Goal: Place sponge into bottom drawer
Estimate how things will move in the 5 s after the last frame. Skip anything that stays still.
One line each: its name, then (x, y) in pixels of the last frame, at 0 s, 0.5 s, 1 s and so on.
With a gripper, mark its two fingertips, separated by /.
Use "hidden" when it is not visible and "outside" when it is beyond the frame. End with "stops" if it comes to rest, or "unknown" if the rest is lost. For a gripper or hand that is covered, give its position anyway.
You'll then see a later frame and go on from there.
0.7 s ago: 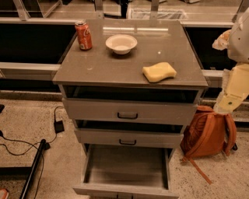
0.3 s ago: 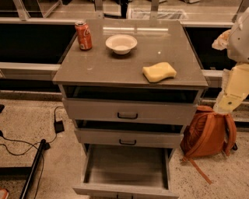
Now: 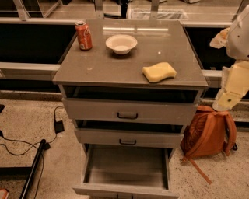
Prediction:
yellow sponge: (159, 72) (159, 72) (159, 72) (159, 72) (158, 71) (157, 70) (156, 69) (156, 78) (156, 87) (156, 100) (158, 122)
robot gripper with yellow fingers: (219, 108)/(211, 45) (201, 82)/(186, 29) (176, 75)/(157, 33) (168, 81)/(150, 47) (163, 81)/(148, 54) (158, 79)/(148, 57) (153, 77)/(148, 61) (151, 85)/(149, 70) (148, 93)/(149, 78) (147, 106)/(151, 91) (149, 127)/(155, 112)

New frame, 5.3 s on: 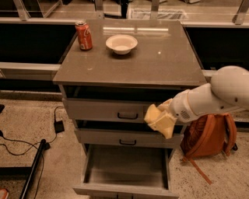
yellow sponge: (160, 120) (155, 125) (152, 129) (150, 132) (150, 137) (152, 156) (153, 162) (149, 159) (144, 158) (141, 159) (141, 161)
robot gripper with yellow fingers: (151, 126)/(157, 110) (146, 129)/(154, 113) (144, 134)/(153, 118) (144, 138)/(152, 122) (144, 143)/(152, 128) (147, 162)/(152, 147) (148, 169)/(153, 153) (144, 165)/(151, 151) (139, 164)/(146, 151) (137, 165)/(143, 153) (137, 168)/(143, 154)

